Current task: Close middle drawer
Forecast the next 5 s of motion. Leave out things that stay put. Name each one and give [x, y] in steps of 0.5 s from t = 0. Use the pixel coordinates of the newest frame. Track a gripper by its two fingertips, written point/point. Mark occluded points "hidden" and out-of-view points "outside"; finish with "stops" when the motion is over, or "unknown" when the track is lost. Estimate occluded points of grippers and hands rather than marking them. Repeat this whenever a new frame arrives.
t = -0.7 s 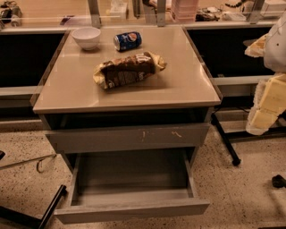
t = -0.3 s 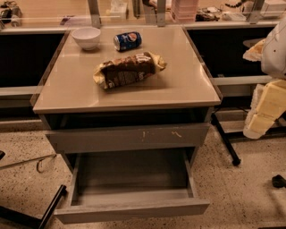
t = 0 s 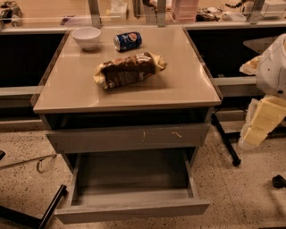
robot gripper: [240, 69]/[244, 146] [236, 78]/[239, 153] [231, 97]/[232, 168] [216, 126]/[214, 195] [211, 135]/[208, 204] [195, 146]/[194, 216] [182, 161]/[182, 225] [173, 173]/[174, 227] [169, 180]/[172, 227] [164, 195]/[168, 227] [162, 203]/[165, 227]

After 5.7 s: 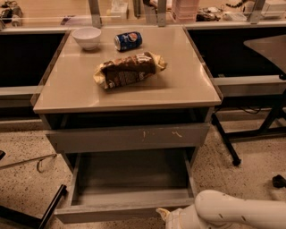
gray wooden drawer: [132, 184] [132, 184] [132, 181] [131, 176] [131, 169] [131, 160] [130, 152] stops
robot gripper: [157, 210]/[160, 227] [152, 212]/[155, 227] [150, 208]/[152, 227] [149, 199]/[151, 227] [151, 190]/[150, 225] [153, 181]/[151, 219] [156, 171]/[151, 214] [160, 174]/[155, 218] [171, 177]/[163, 224] [193, 175]/[178, 225] [216, 169]/[194, 221]

